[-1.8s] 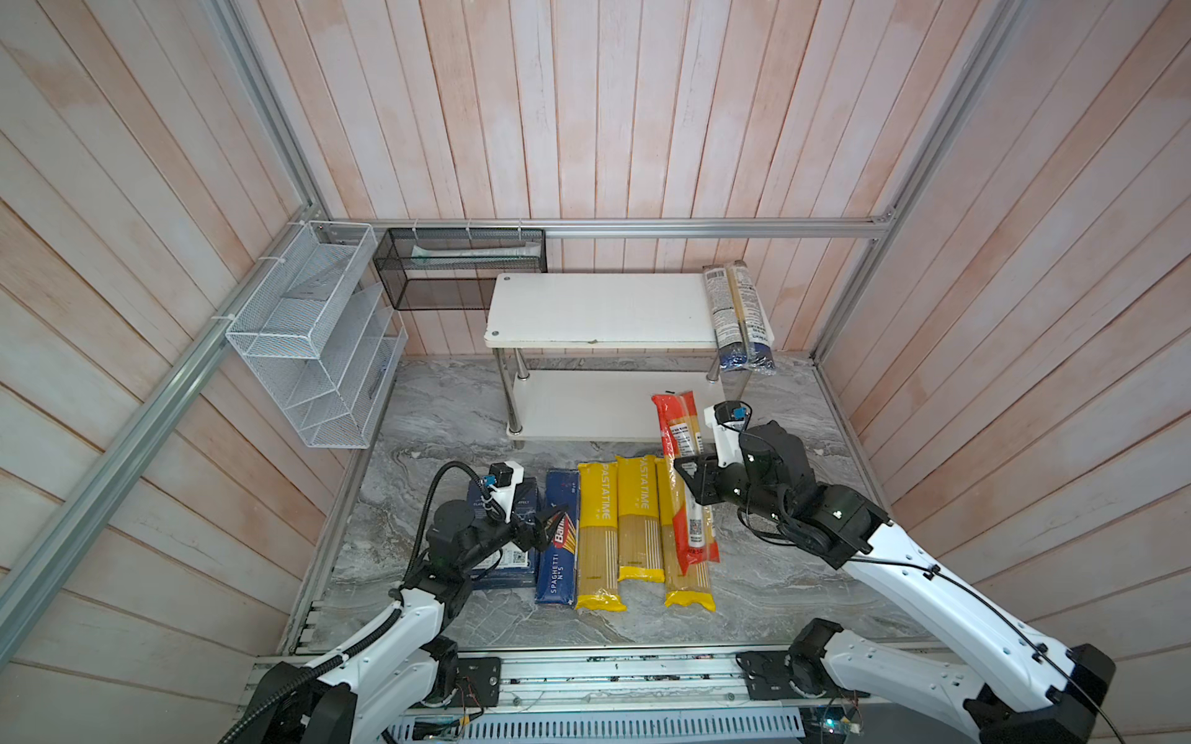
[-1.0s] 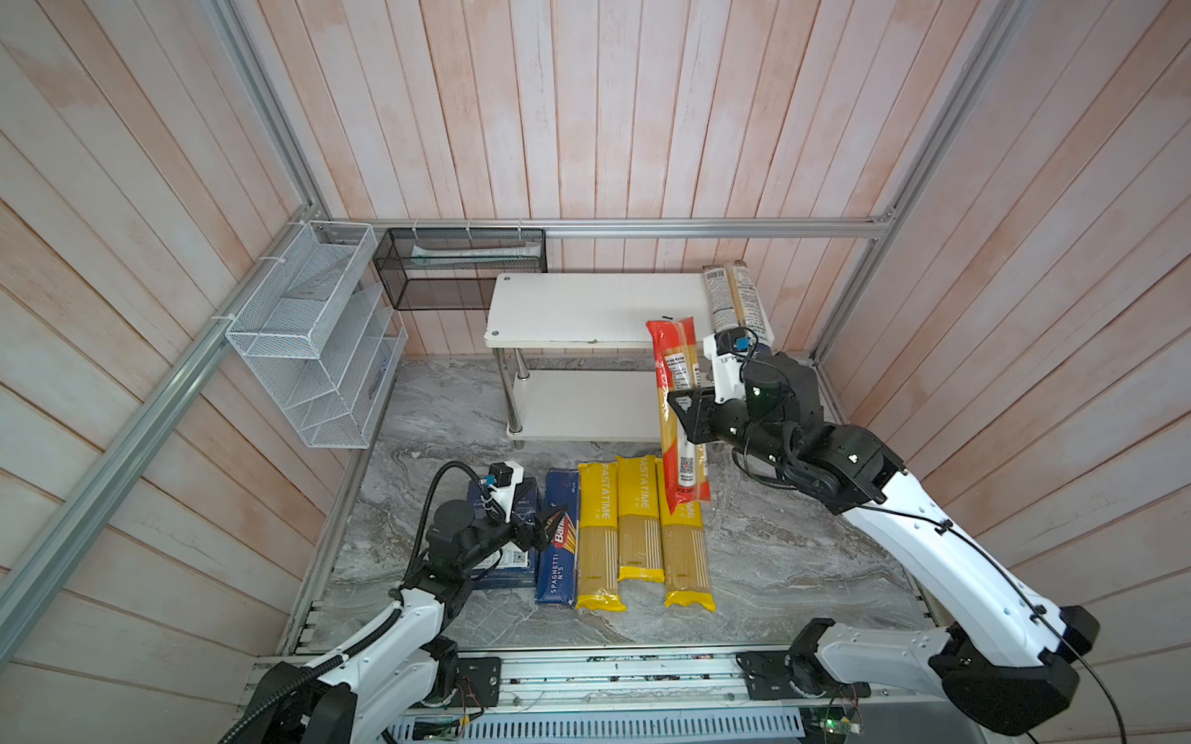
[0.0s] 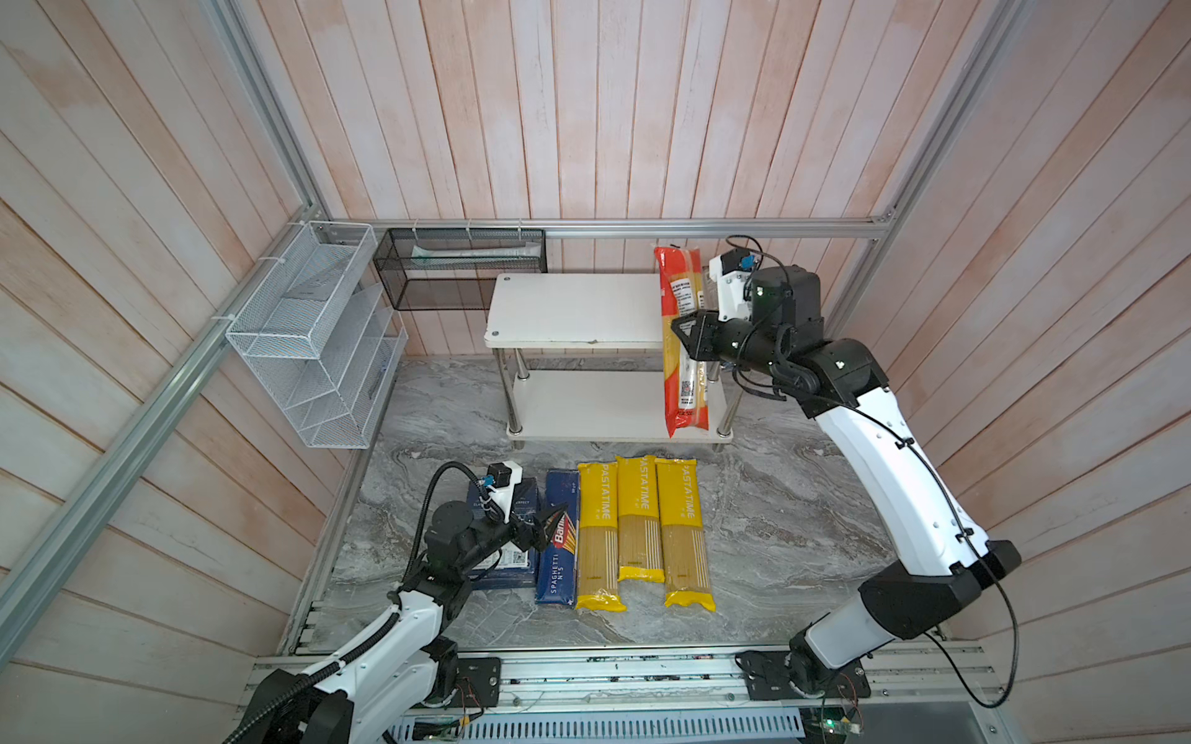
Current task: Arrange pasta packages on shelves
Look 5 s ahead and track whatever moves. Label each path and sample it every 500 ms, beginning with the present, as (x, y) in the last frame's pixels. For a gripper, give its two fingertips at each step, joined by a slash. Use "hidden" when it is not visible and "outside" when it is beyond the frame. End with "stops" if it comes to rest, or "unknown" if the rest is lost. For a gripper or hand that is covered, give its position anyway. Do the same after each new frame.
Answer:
red spaghetti package: (685, 339) (685, 315) (685, 295) (685, 294) (686, 298) (681, 320) stops
robot's right gripper: (672, 324)/(682, 324) (674, 300)/(684, 301) (675, 279)/(684, 281) (674, 280)/(683, 282) (677, 278)/(685, 281) (682, 261)/(695, 266) (662, 266)/(678, 268) (670, 375)/(686, 366) (679, 388)/(695, 379) stops

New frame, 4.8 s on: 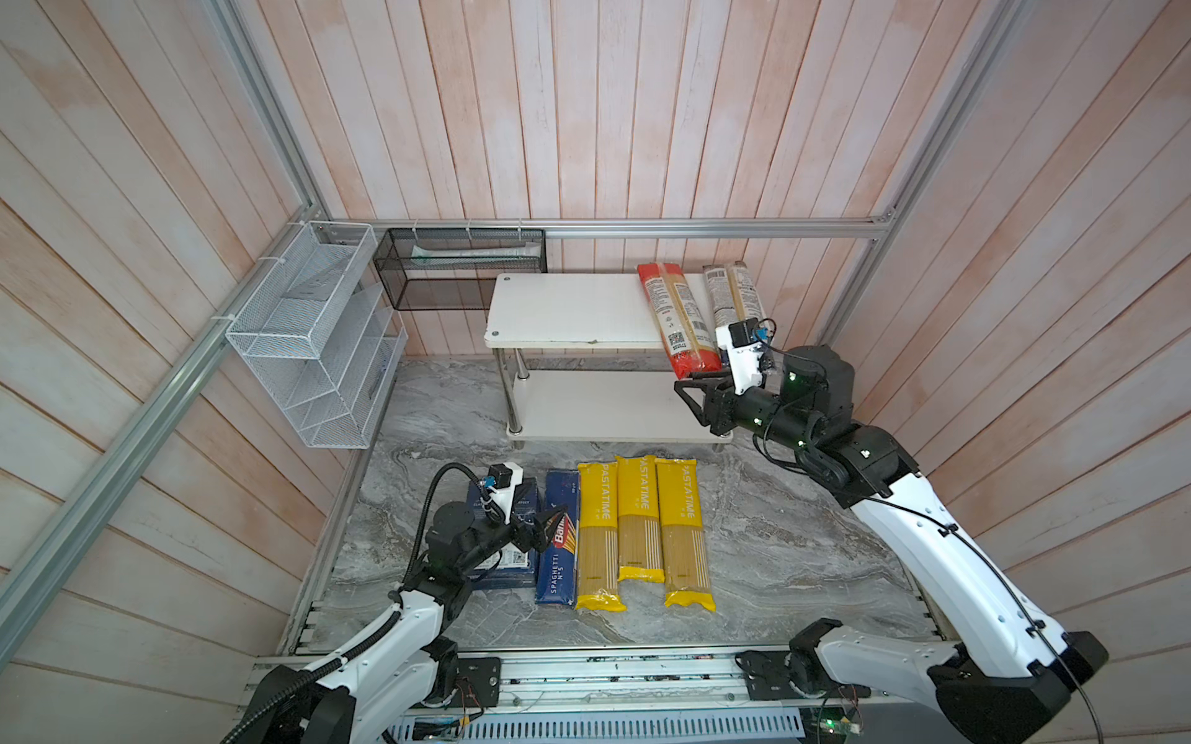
robot's right gripper: (675, 385)/(691, 378) (668, 385)/(684, 378) (660, 382)/(676, 375) (649, 373)/(665, 366) (644, 378)/(660, 369) (653, 425)/(669, 414) (673, 483)/(694, 476) (686, 514)/(715, 515) (677, 522)/(711, 525) (669, 533)/(710, 534) (662, 533)/(703, 532)

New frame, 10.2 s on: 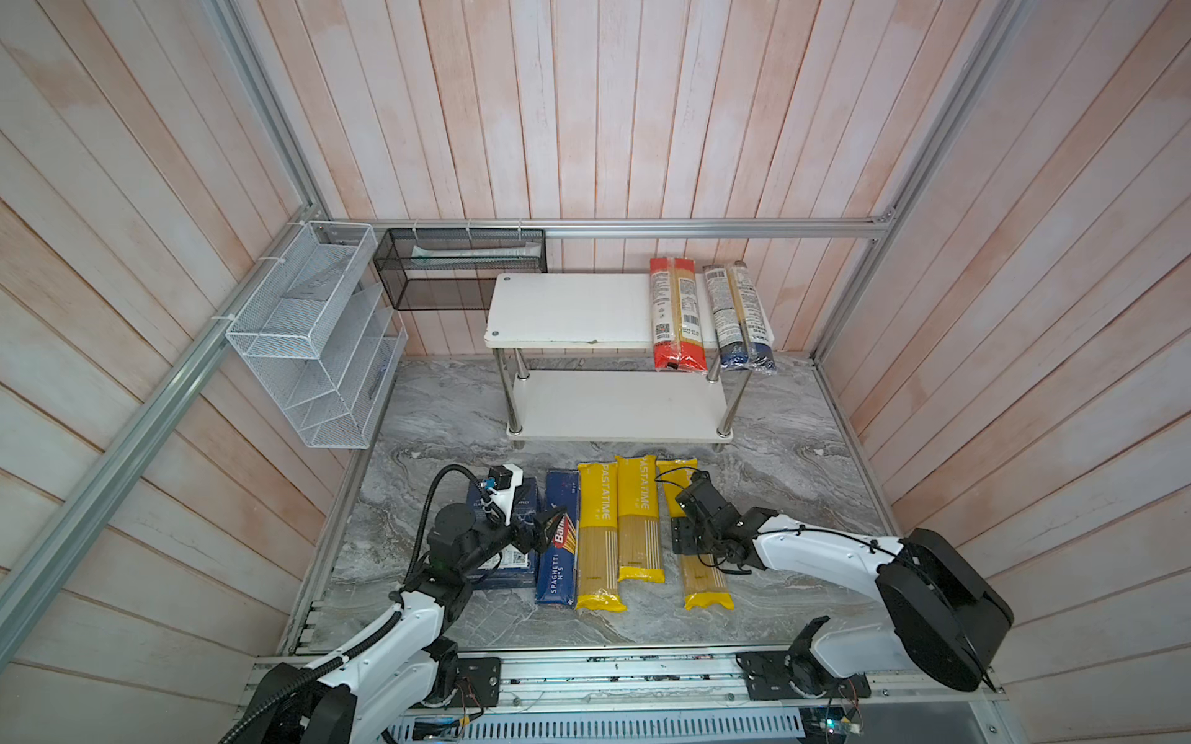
yellow spaghetti package: (694, 534) (700, 538) (702, 538) (702, 540) (704, 541) (705, 539) (701, 534) (688, 518) (666, 505) (634, 496) (615, 465)
robot's left gripper: (532, 485)/(566, 507) (532, 485)/(566, 507) (531, 484)/(565, 507) (531, 484)/(565, 507) (531, 484)/(565, 507) (531, 484)/(565, 507) (531, 484)/(565, 507) (531, 484)/(565, 506) (522, 478)/(559, 497) (509, 474)/(549, 490) (486, 478)/(529, 488)
robot's right gripper: (675, 534)/(710, 532) (684, 538)/(712, 537) (690, 537)/(709, 538) (693, 538)/(706, 538) (696, 541)/(706, 541) (699, 537)/(707, 538) (695, 532)/(704, 532) (684, 517)/(692, 517) (661, 502)/(670, 501) (627, 496)/(635, 493) (609, 468)/(618, 465)

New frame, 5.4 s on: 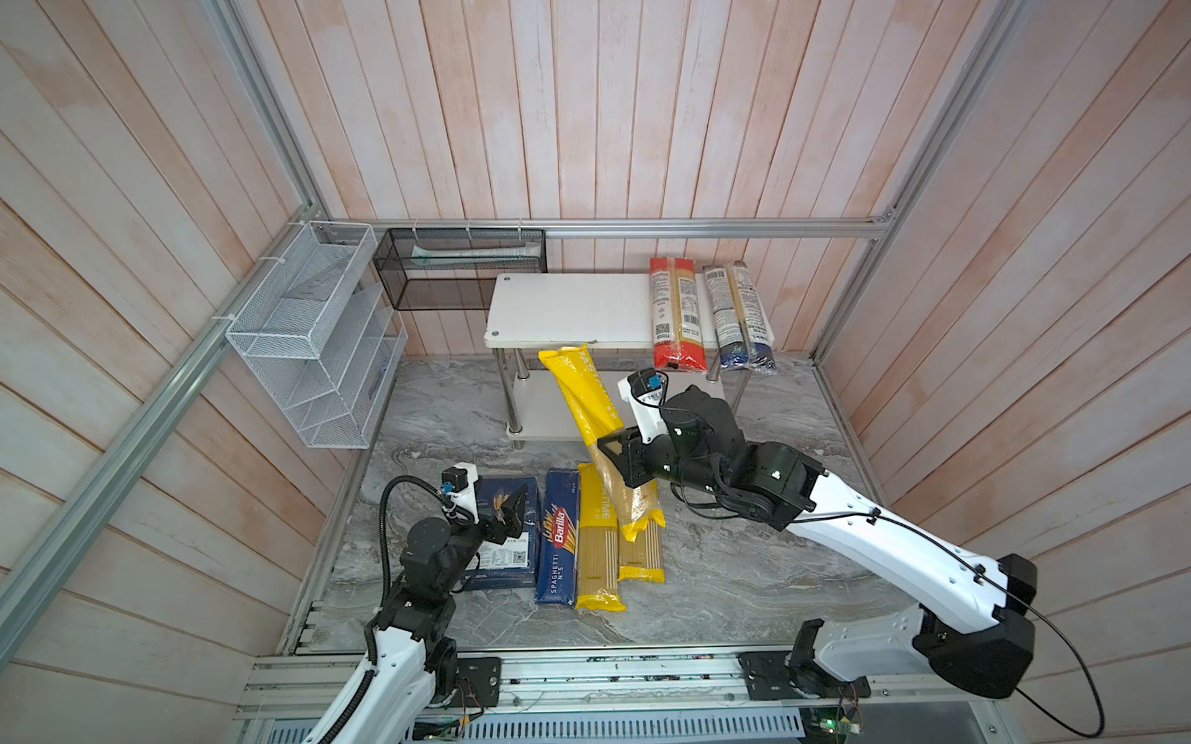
yellow spaghetti package: (605, 441) (598, 385) (599, 342) (604, 305) (614, 293) (622, 289) (625, 287) (613, 310) stops
robot's right gripper: (599, 442)/(608, 438) (591, 390)/(601, 387) (593, 347)/(602, 345) (595, 308)/(605, 307) (607, 299)/(616, 299) (612, 295)/(621, 296) (616, 292)/(626, 294) (614, 280)/(630, 283) (615, 269)/(632, 271) (652, 358)/(668, 351) (626, 420)/(640, 408)

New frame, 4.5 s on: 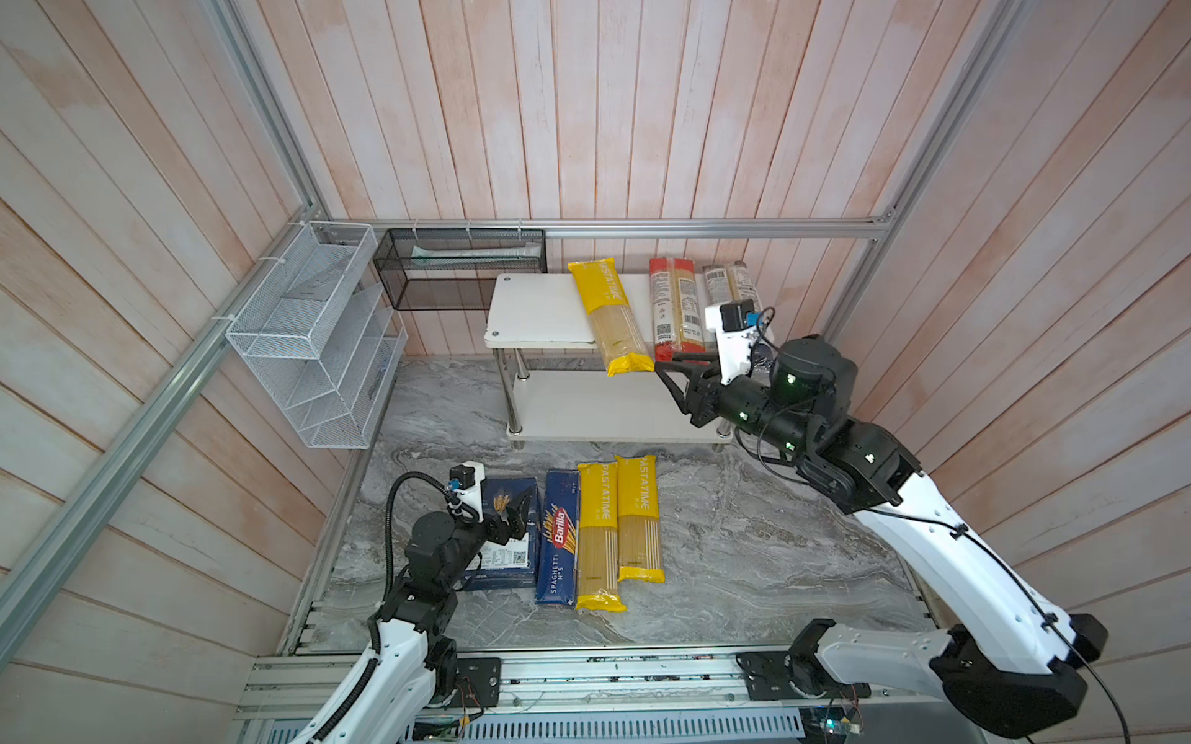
robot's right gripper: (654, 366)/(670, 359) (625, 420)/(639, 407) (613, 408)/(627, 394) (608, 394)/(623, 380) (598, 393)/(612, 379) (576, 381)/(589, 368) (558, 383)/(570, 369) (579, 392)/(593, 377) (613, 448)/(629, 436) (641, 495)/(665, 484) (649, 503)/(677, 497)

